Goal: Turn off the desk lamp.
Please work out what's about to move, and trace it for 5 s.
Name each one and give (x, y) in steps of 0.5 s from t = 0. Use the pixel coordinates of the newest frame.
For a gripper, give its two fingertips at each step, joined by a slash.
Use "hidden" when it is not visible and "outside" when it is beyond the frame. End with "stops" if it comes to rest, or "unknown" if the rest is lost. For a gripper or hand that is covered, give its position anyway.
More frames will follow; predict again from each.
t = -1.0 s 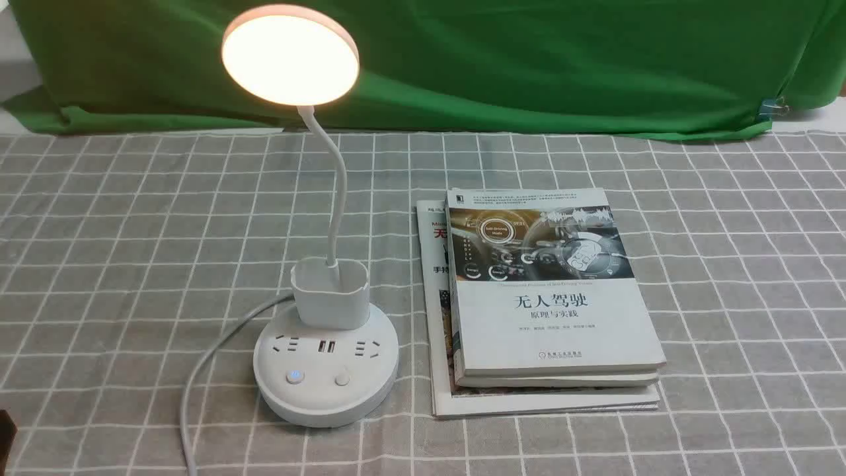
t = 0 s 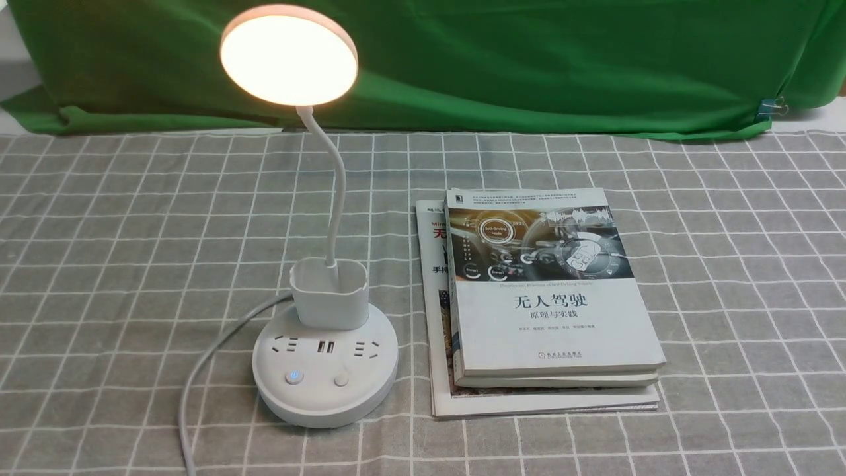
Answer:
robot's left gripper: outside (49, 355)/(49, 355) (267, 386)/(267, 386) (352, 372)/(352, 372) (355, 371)/(355, 371) (354, 379)/(354, 379) (348, 386)/(348, 386) (351, 383)/(351, 383) (352, 388)/(352, 388) (347, 365)/(347, 365) (352, 373)/(352, 373)

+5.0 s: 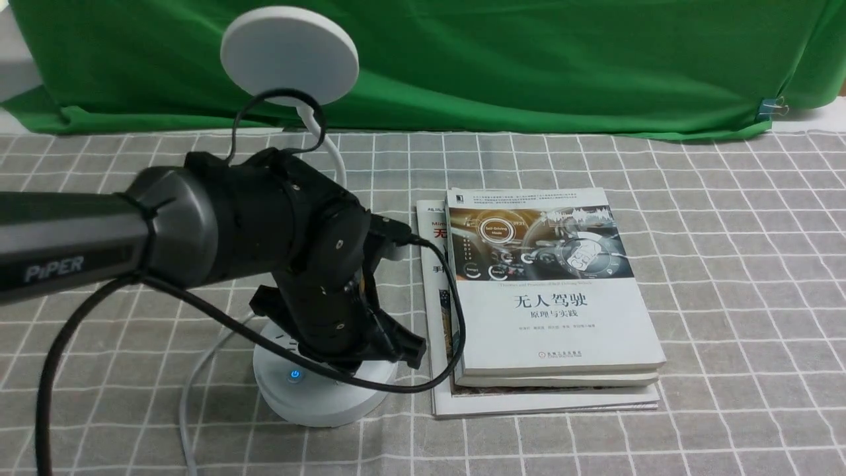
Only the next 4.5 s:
robot's left gripper: (352, 373)/(352, 373) (348, 361)/(348, 361) (345, 385)/(345, 385) (341, 364)/(341, 364) (350, 376)/(351, 376) (336, 341)/(337, 341) (283, 383)/(283, 383) (228, 424)/(228, 424) (225, 399)/(225, 399) (13, 322)/(13, 322)

